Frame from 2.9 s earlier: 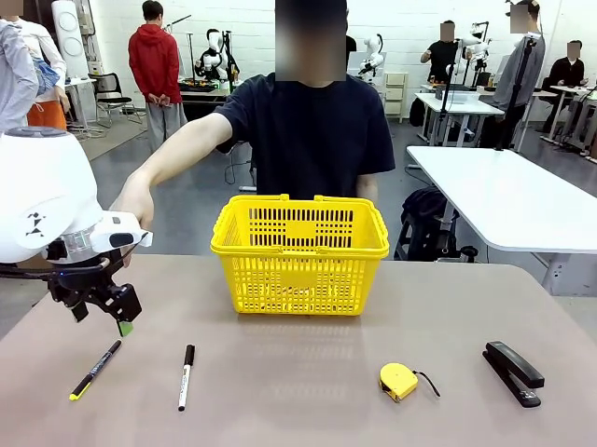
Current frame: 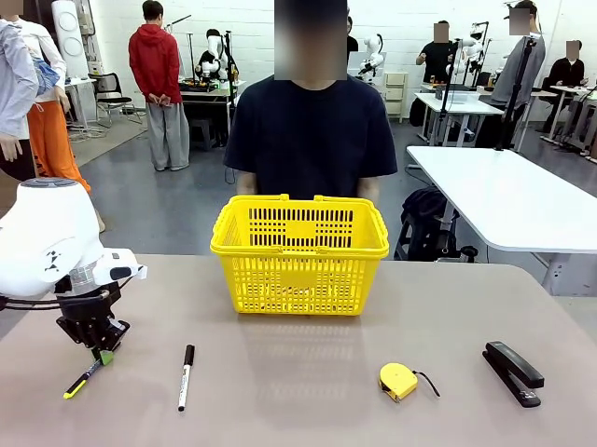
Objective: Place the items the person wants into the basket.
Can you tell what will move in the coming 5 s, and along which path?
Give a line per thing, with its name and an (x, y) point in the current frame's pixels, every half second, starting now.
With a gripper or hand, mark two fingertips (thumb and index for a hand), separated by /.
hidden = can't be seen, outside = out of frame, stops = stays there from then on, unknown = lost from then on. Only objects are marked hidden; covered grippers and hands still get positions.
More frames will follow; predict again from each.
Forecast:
black and yellow highlighter pen: (92, 371) (57, 333) (37, 311) (27, 300) (17, 290) (136, 221) (232, 202) (266, 220) (271, 239) (275, 280) (276, 290)
robot's left gripper: (105, 360)/(100, 358) (84, 337)/(79, 336) (25, 284)/(19, 283) (25, 285)/(19, 284) (28, 283)/(22, 282) (145, 221)/(143, 218) (242, 201)/(242, 199) (285, 219)/(285, 217) (285, 244)/(284, 233) (281, 247)/(280, 235) (282, 244)/(281, 224)

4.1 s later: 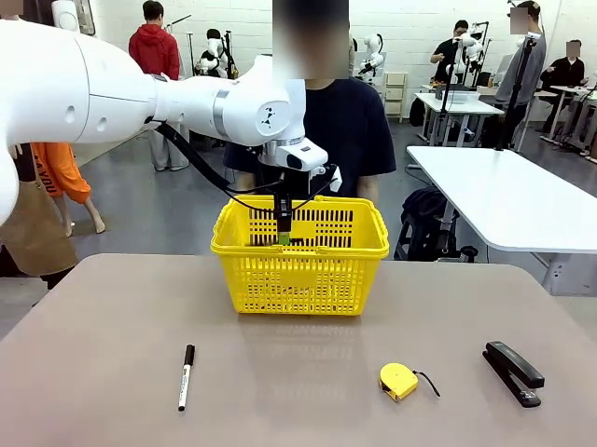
black and yellow highlighter pen: (271, 243) (276, 290) stops
robot's left gripper: (284, 246)/(283, 229) (281, 248)/(280, 234) (282, 243)/(281, 222) (275, 217)/(271, 195) (161, 232)/(157, 201) (61, 287)/(60, 248) (57, 288)/(56, 250) (57, 288)/(57, 250) (27, 262)/(34, 232) outside outside

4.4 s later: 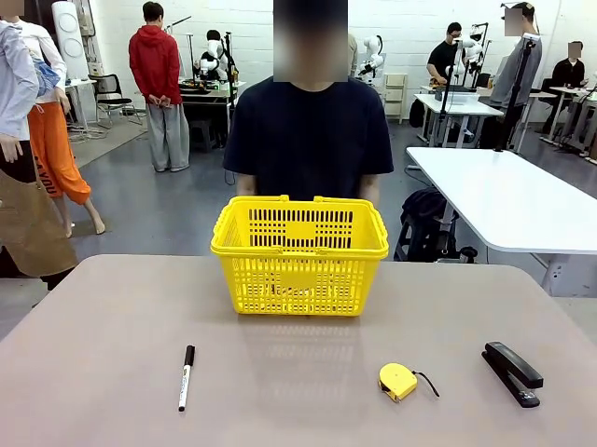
hand on the right: outside outside outside (401, 291)/(407, 310) (399, 284)/(407, 304) (399, 283)/(408, 304) (399, 281)/(406, 301) (402, 279)/(408, 299) stops
robot's right gripper: outside outside outside outside outside outside (566, 248)/(533, 269) (495, 298)/(452, 326) (482, 277)/(438, 300) (481, 279)/(437, 303) (458, 303)/(417, 327)

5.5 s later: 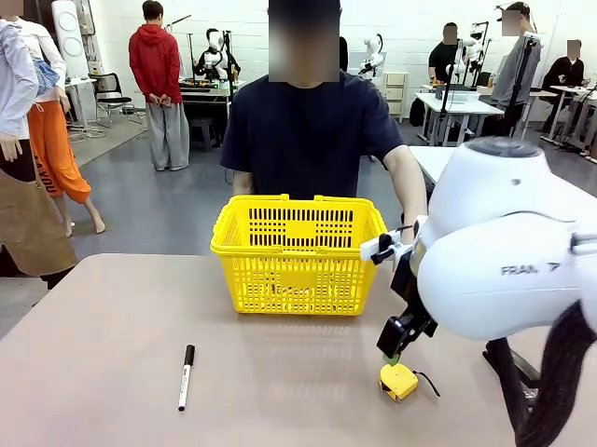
yellow tape measure: (398, 382) (398, 382) (398, 382) (398, 382) (399, 382) (400, 382) (422, 336) (458, 260) (464, 228) (461, 206) (431, 192)
hand on the right: (402, 277)/(406, 298) (402, 277)/(405, 299) (401, 278)/(405, 299) (402, 280)/(406, 300) (400, 259)/(405, 268) outside outside outside outside outside outside
robot's right gripper: (424, 337)/(388, 362) (413, 366)/(380, 391) (419, 372)/(385, 394) (424, 373)/(391, 393) (413, 376)/(390, 392) (405, 381)/(394, 390) (421, 370)/(397, 385) (482, 269)/(446, 281) (482, 199)/(441, 204) (482, 199)/(441, 204) (468, 197)/(430, 204)

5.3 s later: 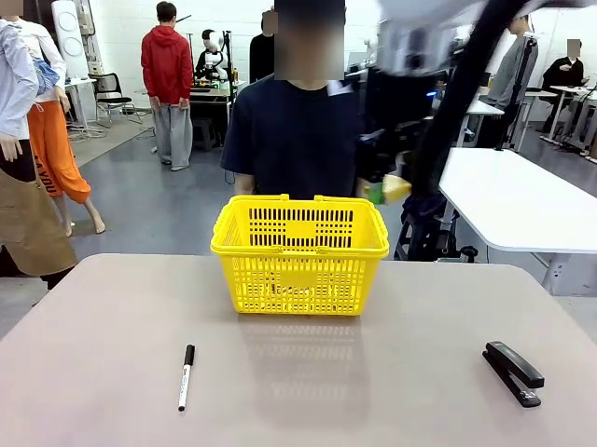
yellow tape measure: (387, 190) (309, 183) (304, 192) (299, 201) (299, 216) (298, 238) (296, 263) (298, 292) stops
robot's right gripper: (399, 189)/(371, 201) (322, 181)/(304, 193) (311, 202)/(294, 213) (311, 201)/(294, 212) (309, 214)/(297, 226) (304, 241)/(295, 252) (303, 239)/(292, 255) (303, 237)/(292, 253) (317, 205)/(304, 220) (428, 168)/(402, 184) (498, 232)/(467, 251)

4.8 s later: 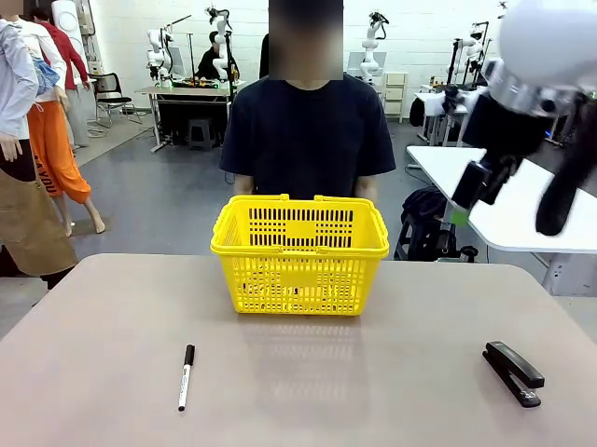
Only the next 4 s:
robot's right gripper: (489, 209)/(459, 228) (498, 244)/(467, 263) (496, 241)/(465, 260) (510, 228)/(478, 245) outside outside outside stops

